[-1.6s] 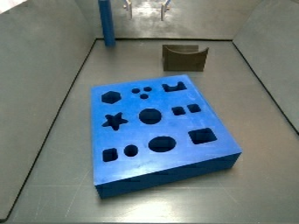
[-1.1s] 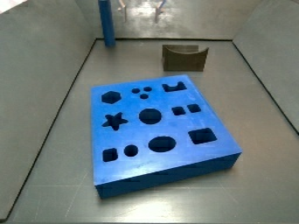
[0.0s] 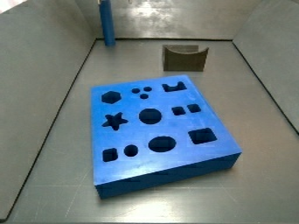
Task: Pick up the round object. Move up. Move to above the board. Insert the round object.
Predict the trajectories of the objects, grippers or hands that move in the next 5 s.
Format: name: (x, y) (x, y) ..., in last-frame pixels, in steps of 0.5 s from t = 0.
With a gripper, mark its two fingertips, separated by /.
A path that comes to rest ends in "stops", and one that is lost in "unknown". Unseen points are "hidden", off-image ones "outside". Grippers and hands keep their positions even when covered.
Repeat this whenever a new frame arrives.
gripper: (131, 3)/(104, 4) (128, 0)/(102, 1) outside/(99, 0) (116, 0)/(91, 1) (115, 1)/(90, 2) (112, 17)/(101, 17) stops

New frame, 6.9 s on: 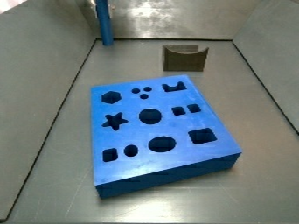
blue cylinder peg: (105, 22) (104, 22) (103, 17) (102, 11) (101, 3) (100, 1) hidden hidden hidden hidden hidden
gripper: (110, 18)/(100, 18) (110, 16)/(99, 16) (109, 12)/(98, 12) (108, 5)/(97, 4) outside outside outside outside outside stops

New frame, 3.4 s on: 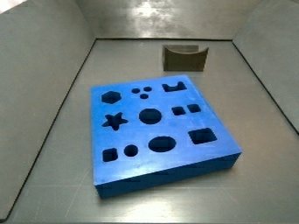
blue cylinder peg: hidden hidden hidden hidden hidden hidden hidden (140, 1) (142, 11) (144, 24) (147, 37)
gripper: outside outside outside outside outside outside outside outside outside outside (165, 24)/(138, 22)

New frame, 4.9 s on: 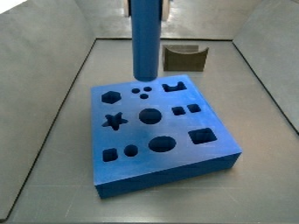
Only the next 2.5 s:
blue cylinder peg: (146, 34) (150, 49) (154, 64) (154, 77) (151, 87) (153, 92)
gripper: (163, 20)/(136, 18) (179, 52)/(153, 49) (173, 68)/(149, 65) (168, 75)/(145, 72) (165, 86)/(143, 81) (163, 99)/(143, 94)

